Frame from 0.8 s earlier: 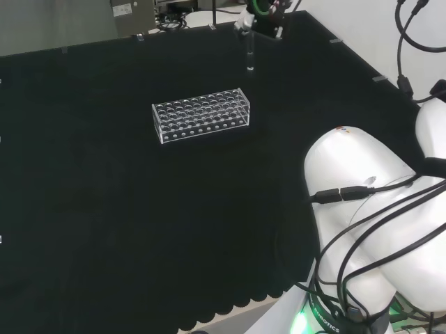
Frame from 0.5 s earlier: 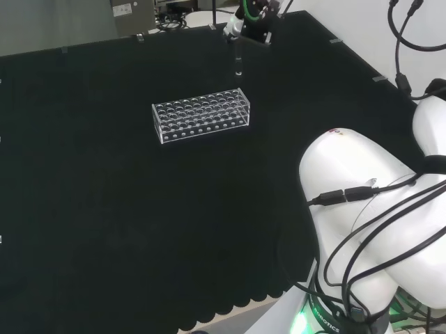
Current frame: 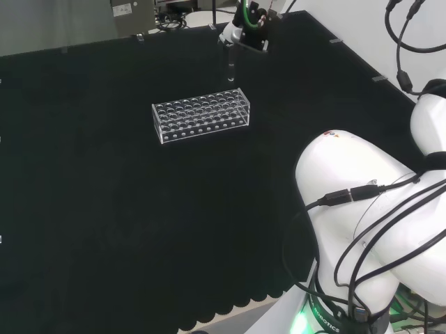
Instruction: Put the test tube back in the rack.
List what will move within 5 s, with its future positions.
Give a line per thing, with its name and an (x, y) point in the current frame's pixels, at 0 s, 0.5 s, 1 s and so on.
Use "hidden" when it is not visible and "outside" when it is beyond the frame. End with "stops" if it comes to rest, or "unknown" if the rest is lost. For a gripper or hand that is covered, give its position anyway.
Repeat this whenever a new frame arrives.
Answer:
clear glass test tube: (231, 61) (227, 68) (229, 73) (228, 74) (227, 75) (226, 77) (229, 76) (229, 76) (227, 77) (226, 80) (228, 85)
robot's hand: (225, 45) (219, 53) (221, 58) (217, 62) (217, 64) (218, 63) (223, 62) (221, 62) (218, 62) (218, 66) (219, 71)

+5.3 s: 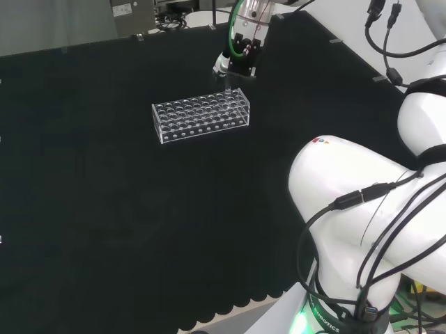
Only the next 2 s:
clear glass test tube: (228, 88) (228, 92) (224, 99) stops
robot's hand: (220, 75) (220, 81) (215, 92) (218, 94) (216, 76)

